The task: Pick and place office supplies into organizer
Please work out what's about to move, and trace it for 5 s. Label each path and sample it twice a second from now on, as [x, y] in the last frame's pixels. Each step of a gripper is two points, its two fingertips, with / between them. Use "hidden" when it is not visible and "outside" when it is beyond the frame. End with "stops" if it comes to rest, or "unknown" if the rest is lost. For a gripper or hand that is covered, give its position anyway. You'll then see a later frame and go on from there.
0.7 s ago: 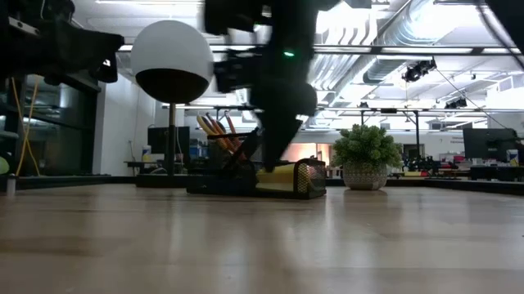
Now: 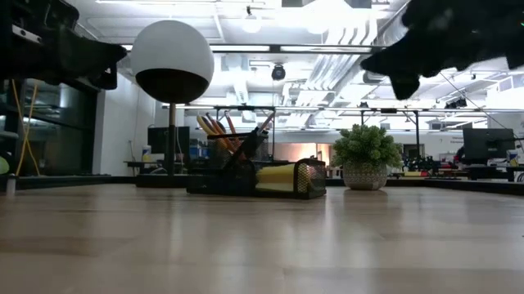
robot's left gripper: [120, 31]/[120, 31] [120, 32]/[120, 32] [121, 32]/[121, 32] [121, 38]/[121, 38] [125, 48]/[125, 48] [130, 58]/[130, 58] stops
robot's right gripper: [357, 66]/[357, 66] [388, 62]/[388, 62] [400, 58]/[400, 58] [410, 64]/[410, 64] stops

